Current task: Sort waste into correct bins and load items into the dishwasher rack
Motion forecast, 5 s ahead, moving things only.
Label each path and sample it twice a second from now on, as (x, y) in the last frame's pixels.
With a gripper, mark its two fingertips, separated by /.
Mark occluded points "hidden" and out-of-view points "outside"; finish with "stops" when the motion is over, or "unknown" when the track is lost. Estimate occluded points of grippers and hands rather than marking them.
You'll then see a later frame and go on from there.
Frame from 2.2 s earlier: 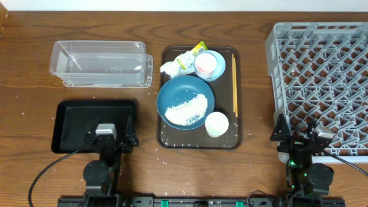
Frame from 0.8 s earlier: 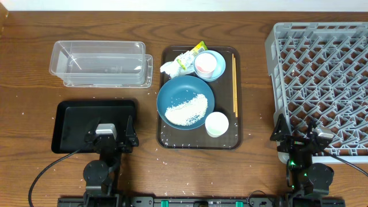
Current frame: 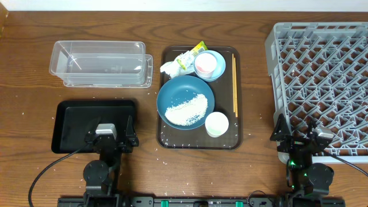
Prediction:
robot's left gripper: (104, 116)/(133, 116) (104, 116)/(133, 116) (104, 116)/(133, 116) (107, 116)/(134, 116) (135, 121)/(145, 118) (137, 122)/(147, 119) (139, 129)/(155, 127) (135, 126)/(155, 121) (131, 125)/(151, 117) (105, 126)/(128, 112) (82, 131)/(104, 113)

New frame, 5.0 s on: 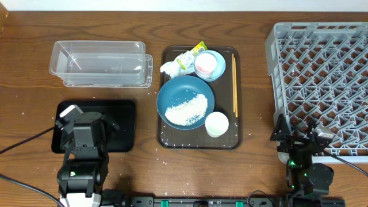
robot's left gripper: (82, 131)/(104, 113) (77, 136)/(97, 115) stops
robot's right gripper: (281, 114)/(309, 120) (276, 114)/(298, 119) (265, 123)/(267, 118) (265, 116)/(272, 115) (257, 109)/(279, 110) (212, 125)/(242, 118) (187, 138)/(216, 127) (187, 131)/(217, 121) (188, 127)/(218, 117) (188, 127)/(218, 117) (189, 125)/(214, 116)

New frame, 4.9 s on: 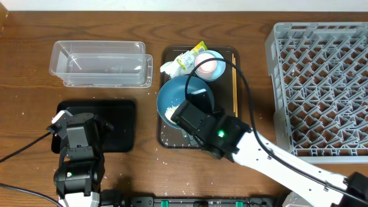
robot's right gripper: (189, 124)/(214, 116) (186, 123)/(215, 114) (185, 123)/(215, 114) (189, 122)/(218, 114) (191, 121)/(220, 113) (193, 123)/(221, 116) (195, 123)/(215, 118) (197, 122)/(215, 119) (201, 120)/(216, 119) stops

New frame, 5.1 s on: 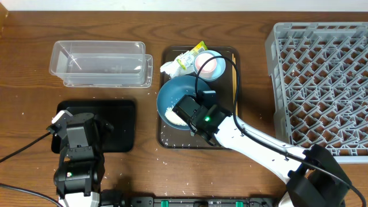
white cup: hidden hidden hidden hidden hidden hidden (304, 88) (328, 70) (348, 65) (360, 72) (364, 77)
robot's right gripper: (203, 121)/(213, 121) (204, 121)/(213, 121) (204, 122)/(214, 121) (205, 123)/(215, 123) (211, 123)/(211, 123) (227, 108)/(227, 108) (287, 88)/(287, 88) (319, 67)/(319, 67) (354, 62)/(354, 62) outside outside

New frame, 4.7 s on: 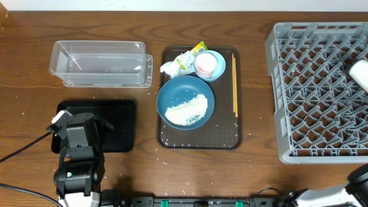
white cup: (364, 75) (365, 78) (361, 82) (364, 87) (362, 88) (358, 88) (359, 99) (358, 110) stops
robot's right gripper: outside outside outside outside outside outside outside outside (285, 58)/(291, 67) (244, 82)/(268, 90) (229, 84)/(245, 86)

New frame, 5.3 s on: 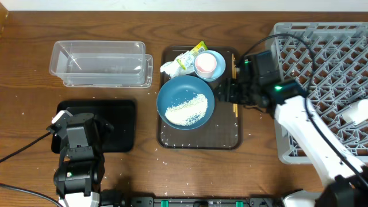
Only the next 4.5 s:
robot's left gripper: (79, 135)/(99, 115) (79, 135)/(99, 115) (79, 135)/(99, 115) (79, 135)/(99, 115) (79, 135)/(99, 115) (88, 133)/(108, 114) (137, 121)/(151, 110) (161, 122)/(180, 120) (189, 119)/(216, 126) (198, 107)/(226, 115)
robot's right gripper: (215, 91)/(230, 94) (208, 95)/(228, 98) (270, 81)/(299, 94) (313, 91)/(342, 110) (328, 95)/(356, 117) stops

